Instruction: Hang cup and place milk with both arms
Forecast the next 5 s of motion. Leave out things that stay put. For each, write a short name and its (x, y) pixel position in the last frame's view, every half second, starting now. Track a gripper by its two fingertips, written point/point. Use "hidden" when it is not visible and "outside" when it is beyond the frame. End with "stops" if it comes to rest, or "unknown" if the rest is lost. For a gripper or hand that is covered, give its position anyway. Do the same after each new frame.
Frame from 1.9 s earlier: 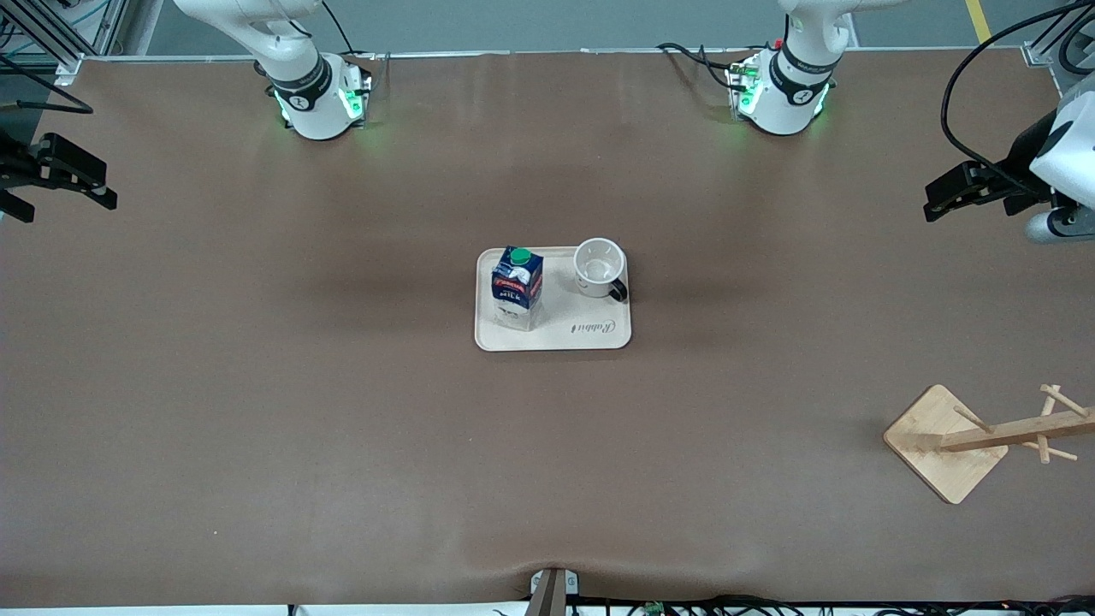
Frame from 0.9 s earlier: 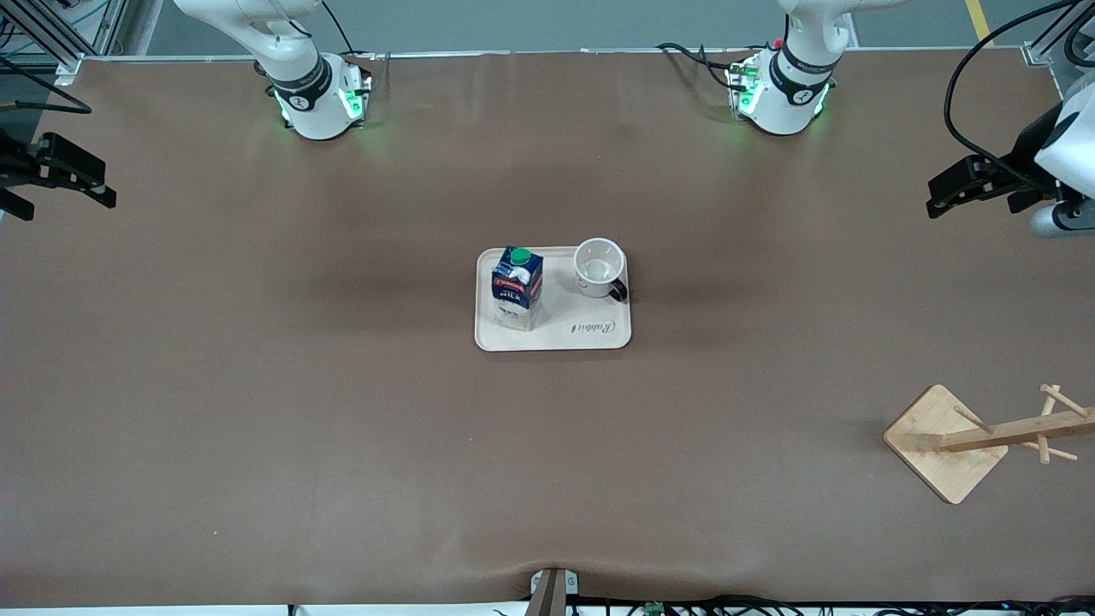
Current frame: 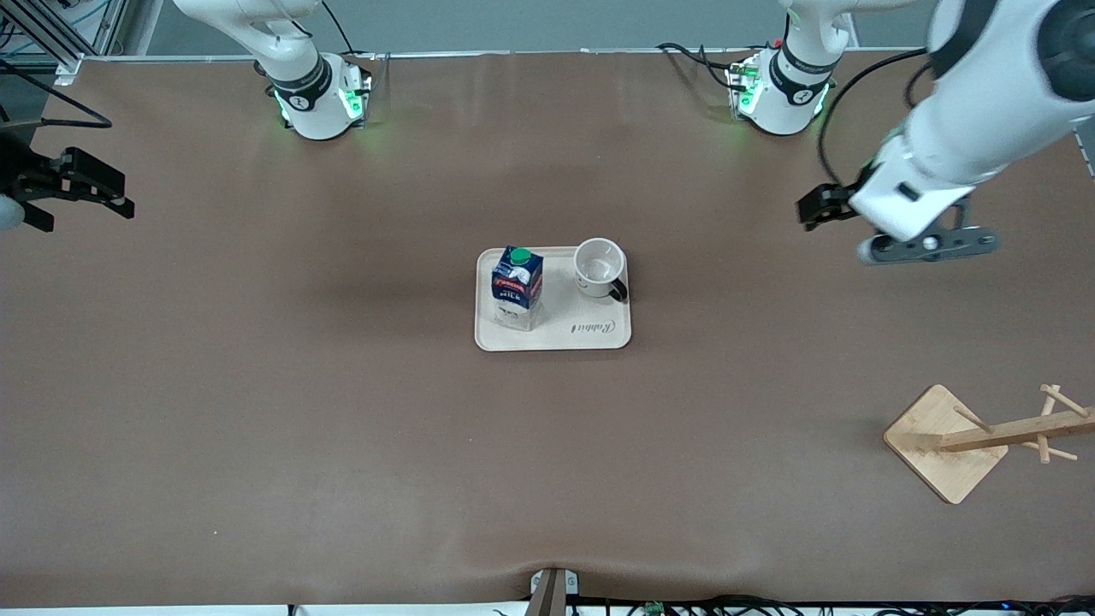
white smiley mug: (599, 269) (599, 269) (599, 269) (597, 269) (593, 270) (590, 271) (611, 283) (695, 309) (825, 336) (943, 358) (1000, 364)
robot's left gripper: (809, 224)/(876, 218) (695, 247)/(750, 234) (632, 246)/(678, 230) (597, 252)/(638, 234) (596, 259)/(624, 245) (607, 260)/(609, 258) (626, 268)/(629, 266) (718, 294)/(722, 293) (852, 328)/(856, 327) (976, 355)/(981, 354) (1035, 365)/(1040, 365)
robot's right gripper: (56, 224)/(131, 212) (70, 219)/(140, 213) (76, 218)/(145, 211) (81, 224)/(150, 217) (127, 243)/(192, 234) (187, 237)/(250, 234) (264, 231)/(323, 237) (349, 234)/(403, 245) (449, 256)/(500, 270) (477, 265)/(526, 279) (488, 260)/(535, 275)

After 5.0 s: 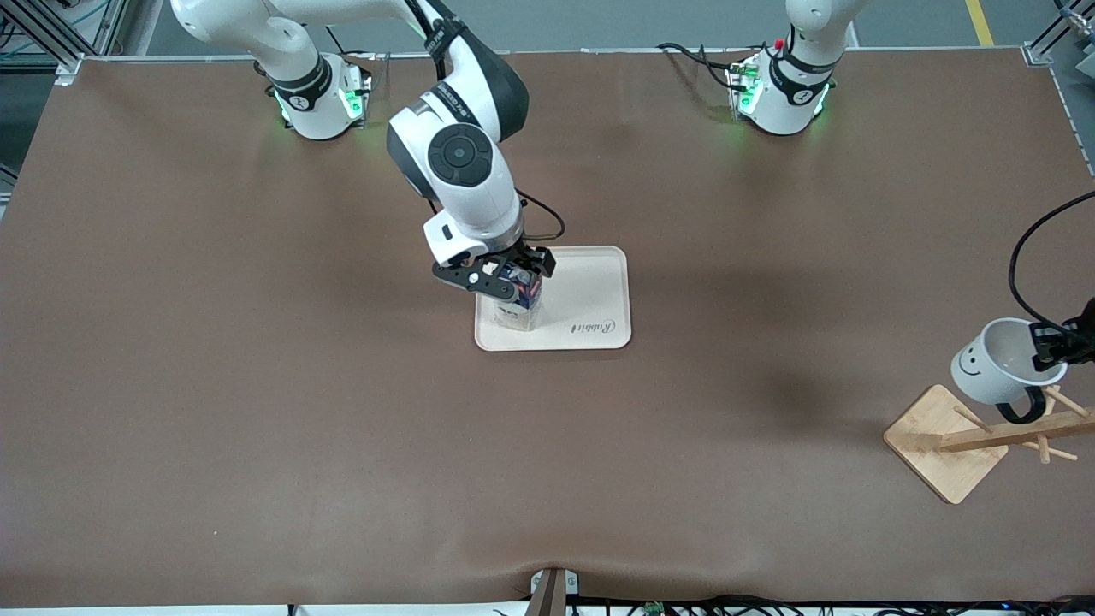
blue and white milk carton: (517, 287) (517, 287) (513, 293) (454, 308) (376, 313) (301, 323) (236, 328) (225, 320) stops
white smiley mug: (1003, 364) (1018, 358) (1032, 351) (1032, 351) (1023, 401) (1028, 390) (1023, 407) (1020, 415) (1023, 408) (1026, 396) (1027, 397)
robot's left gripper: (1038, 365)/(1043, 365) (1052, 359)/(1057, 359) (1064, 351)/(1068, 352) (1062, 351)/(1066, 351) (1050, 353)/(1068, 354) (1022, 344)/(1085, 348) (1002, 306)/(1071, 306) (986, 289)/(1061, 291) (984, 260)/(1063, 263) (976, 244)/(1057, 243) (952, 216)/(1028, 216)
robot's right gripper: (488, 260)/(536, 275) (492, 269)/(529, 281) (489, 273)/(521, 285) (429, 283)/(460, 294) (341, 299)/(373, 307) (260, 315)/(292, 318) (194, 322)/(226, 323) (182, 315)/(214, 317) (189, 316)/(219, 317) (176, 313)/(226, 316) (177, 307)/(226, 311)

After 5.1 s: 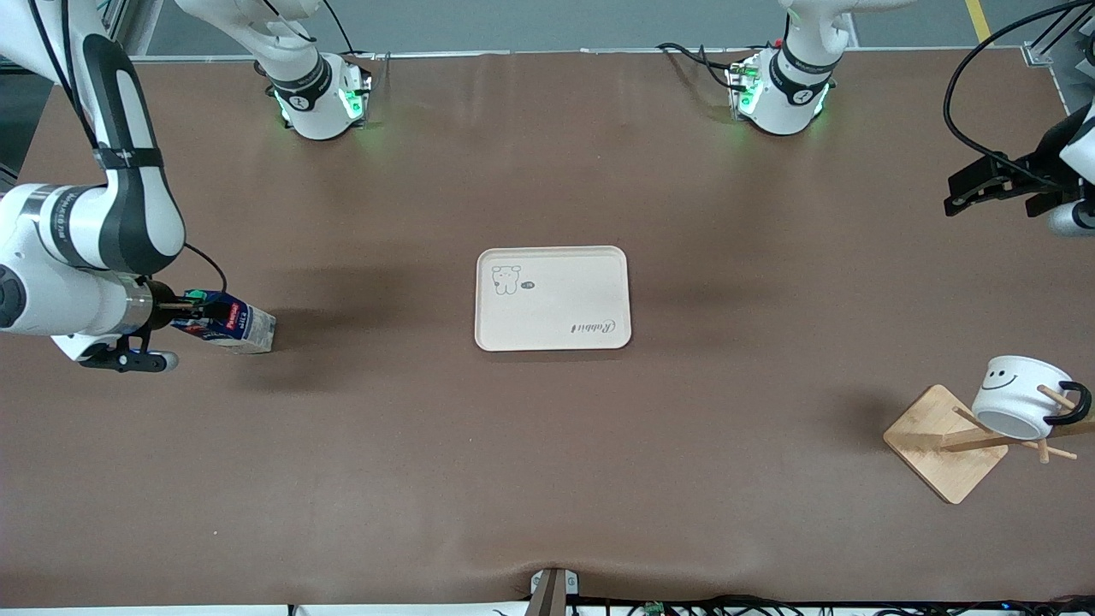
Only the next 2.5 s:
robot's left gripper: (949, 210)/(1024, 211) (941, 205)/(1012, 203) (921, 203)/(995, 200) stops
robot's right gripper: (174, 306)/(224, 310) (148, 317)/(201, 320) (113, 291)/(170, 294) (81, 227)/(146, 223) (76, 218)/(142, 211) (84, 211)/(149, 203)

